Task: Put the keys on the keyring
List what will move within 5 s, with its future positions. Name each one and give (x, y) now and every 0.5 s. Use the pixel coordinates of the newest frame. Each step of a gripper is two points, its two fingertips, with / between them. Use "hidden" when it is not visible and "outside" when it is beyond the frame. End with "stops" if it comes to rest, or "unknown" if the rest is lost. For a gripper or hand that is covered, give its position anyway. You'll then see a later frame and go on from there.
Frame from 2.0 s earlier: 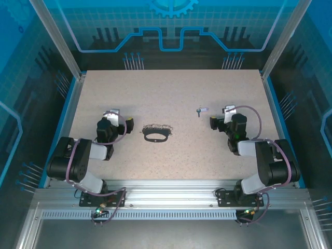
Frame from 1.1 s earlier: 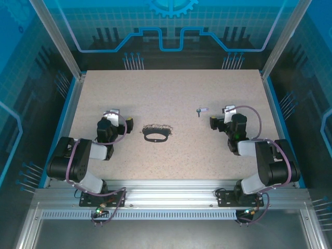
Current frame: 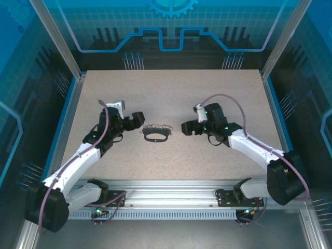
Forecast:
metal key holder plate with rings: (157, 133) (157, 133) (157, 133) (157, 133) (157, 133) (157, 133) (157, 132) (161, 128) (165, 122) (163, 121) (161, 123)
robot's left gripper: (125, 118)/(141, 115) (140, 137)/(154, 132) (143, 138)/(157, 133) (142, 132)/(156, 125) (143, 131)/(157, 125) (145, 129)/(159, 123) (146, 128)/(159, 122) (145, 121)/(158, 116) (145, 113)/(158, 112) (158, 108)/(162, 110) (164, 106)/(166, 107)
robot's right gripper: (183, 126)/(196, 123) (172, 140)/(180, 135) (170, 138)/(177, 134) (169, 137)/(174, 134) (172, 133)/(174, 132) (170, 133)/(173, 132) (172, 132)/(172, 132) (172, 125)/(172, 124) (173, 112)/(174, 111) (173, 109)/(173, 109) (170, 112)/(170, 111)

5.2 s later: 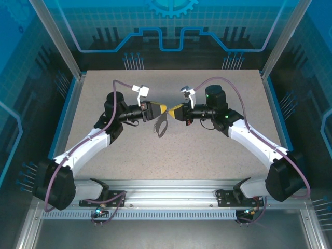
metal key holder plate with rings: (161, 123) (162, 125) (163, 125) (165, 127) (165, 127) (166, 128) (174, 126) (176, 125) stops
robot's left gripper: (165, 106)/(166, 108) (166, 108)/(168, 109) (166, 107)/(168, 109) (167, 109)/(170, 111) (168, 110)/(170, 113) (169, 113)/(170, 114) stops
robot's right gripper: (170, 112)/(170, 112) (170, 113)/(170, 112) (171, 112)/(171, 112) (172, 114)/(172, 114) (172, 115)/(172, 115) (172, 115)/(172, 115) (174, 112)/(176, 109) (183, 111)/(186, 109) (177, 115)/(178, 112) (175, 115)/(176, 114) (173, 112)/(173, 112)

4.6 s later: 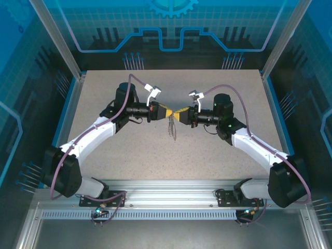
metal key holder plate with rings: (172, 127) (175, 123) (175, 123) (175, 124) (175, 122) (174, 118) (174, 113) (171, 105) (170, 103) (168, 105) (169, 106)
robot's left gripper: (172, 112)/(172, 112) (171, 112)/(172, 112) (172, 113)/(172, 113) (172, 112)/(172, 113) (173, 112)/(173, 112) (172, 111)/(173, 112) (163, 98)/(166, 100) (163, 92)/(165, 93) (167, 90)/(168, 90) (170, 87)/(170, 87) (171, 88)/(171, 88)
robot's right gripper: (174, 115)/(175, 114) (173, 112)/(173, 112) (175, 115)/(177, 112) (179, 115)/(181, 112) (175, 113)/(176, 111) (175, 112)/(175, 112) (177, 101)/(177, 101) (175, 89)/(176, 89) stops

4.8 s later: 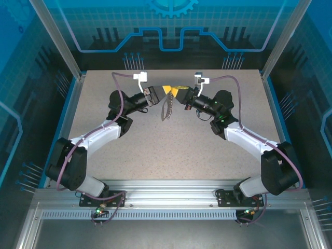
metal key holder plate with rings: (168, 105) (170, 107) (172, 108) (174, 109) (176, 112) (178, 111) (176, 110) (176, 110) (177, 108) (177, 106) (178, 103)
robot's left gripper: (170, 87)/(171, 88) (171, 89)/(171, 89) (176, 91)/(176, 91) (178, 92)/(178, 92) (178, 96)/(178, 96) (178, 95)/(178, 95) (179, 94)/(179, 94) (179, 94)/(179, 94) (179, 94)/(179, 94) (178, 90)/(180, 94) (169, 90)/(173, 92)
robot's right gripper: (173, 89)/(173, 89) (174, 90)/(174, 89) (187, 88)/(190, 86) (188, 99)/(190, 95) (182, 100)/(183, 96) (181, 98)/(182, 95) (179, 97)/(180, 95) (179, 96)/(179, 96) (179, 96)/(180, 94) (180, 93)/(180, 93) (182, 91)/(182, 91)

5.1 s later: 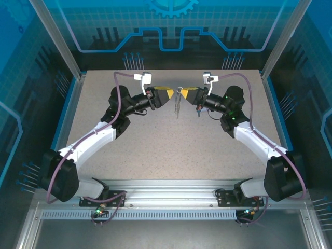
metal key holder plate with rings: (178, 102) (178, 102) (179, 102) (180, 100) (182, 100) (186, 102) (186, 105) (186, 103) (186, 102) (185, 101) (183, 101)
robot's left gripper: (170, 90)/(173, 91) (174, 89)/(175, 89) (177, 90)/(178, 91) (178, 89)/(179, 90) (179, 89)/(179, 89) (184, 91)/(184, 91) (185, 94)/(185, 94) (185, 94)/(185, 95) (174, 87)/(176, 89) (178, 87)/(179, 88) (181, 89)/(182, 90)
robot's right gripper: (182, 91)/(182, 91) (185, 89)/(185, 89) (184, 88)/(184, 88) (183, 89)/(183, 89) (183, 89)/(183, 89) (193, 87)/(195, 85) (191, 93)/(192, 90) (188, 93)/(188, 93) (190, 88)/(190, 88) (188, 88)/(188, 88) (187, 88)/(187, 88)

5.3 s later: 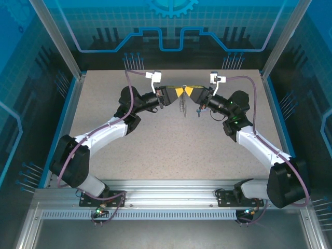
metal key holder plate with rings: (183, 102) (182, 104) (183, 104) (184, 104) (181, 109) (177, 113) (175, 114) (174, 115) stops
robot's left gripper: (182, 89)/(183, 90) (184, 90)/(184, 90) (184, 88)/(184, 89) (184, 88)/(184, 88) (182, 97)/(182, 98) (174, 104)/(174, 104) (171, 103)/(171, 103) stops
robot's right gripper: (187, 88)/(187, 88) (187, 88)/(187, 88) (187, 87)/(187, 87) (188, 87)/(189, 86) (199, 85)/(205, 89) (198, 99)/(204, 102) (197, 102)/(204, 105) (193, 118)/(200, 121) (196, 103)/(204, 106) (197, 107)/(204, 109) (199, 110)/(204, 111)

